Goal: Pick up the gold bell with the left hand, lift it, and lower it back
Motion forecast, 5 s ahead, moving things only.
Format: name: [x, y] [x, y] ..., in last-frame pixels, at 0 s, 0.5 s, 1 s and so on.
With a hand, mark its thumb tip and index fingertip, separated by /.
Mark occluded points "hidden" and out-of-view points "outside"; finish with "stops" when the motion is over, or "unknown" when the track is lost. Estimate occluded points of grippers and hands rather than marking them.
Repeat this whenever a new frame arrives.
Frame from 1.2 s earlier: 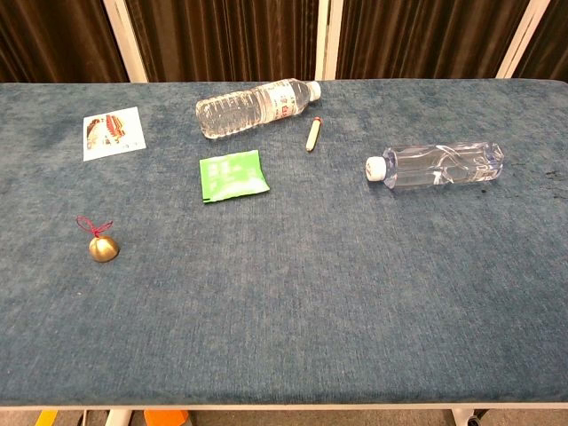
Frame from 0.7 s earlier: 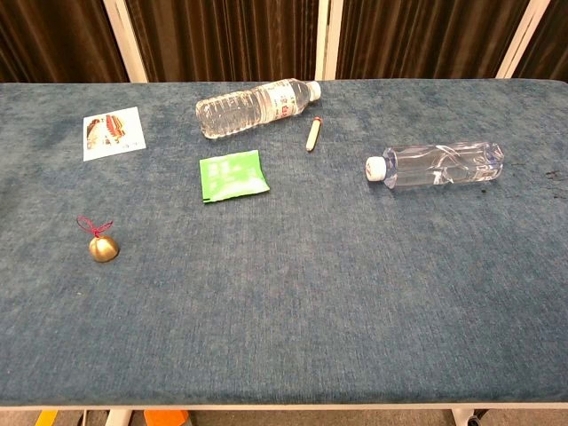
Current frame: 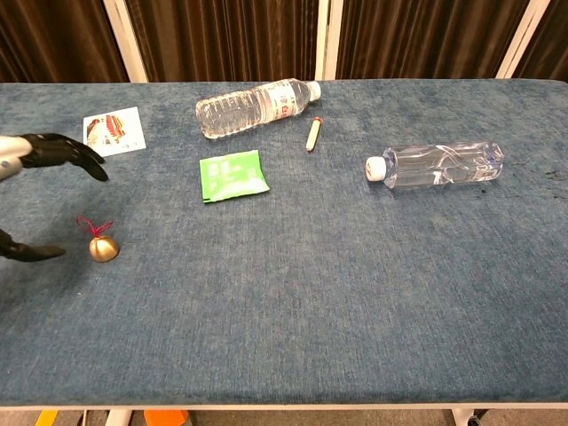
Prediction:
gold bell with red string: [103, 246] [103, 246] [103, 246] [103, 246] [104, 246] [104, 246] [104, 246] [104, 247] [81, 207] [44, 146] [19, 116]
left robot hand: [64, 251]/[106, 179] [75, 255]/[99, 213] [85, 248]/[102, 222] [92, 245]/[102, 227] [99, 243]/[106, 229] [98, 242]/[100, 232] [99, 241]/[100, 233] [101, 240]/[101, 235] [74, 201]/[74, 195] [34, 139]/[33, 133] [9, 107]/[7, 101]

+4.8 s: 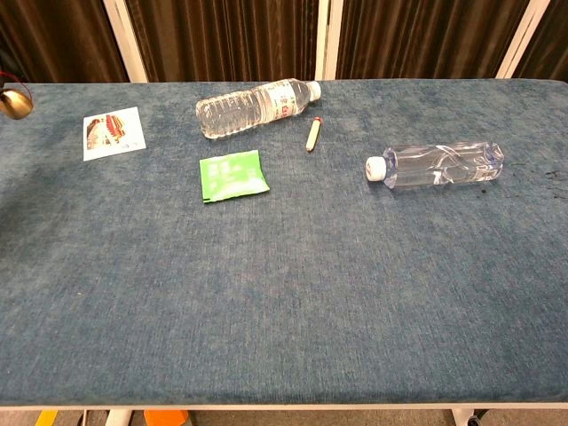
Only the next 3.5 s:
gold bell with red string: [14, 101] [26, 139] [58, 152] [40, 153] [58, 156] [75, 188] [87, 206] [94, 214]
left robot hand: [3, 91]/[1, 85] [19, 131]/[16, 125] [49, 142]/[47, 137] [33, 144]/[30, 138] [49, 147]/[46, 142] [69, 179]/[66, 175] [83, 199]/[80, 195] [91, 208]/[88, 203]

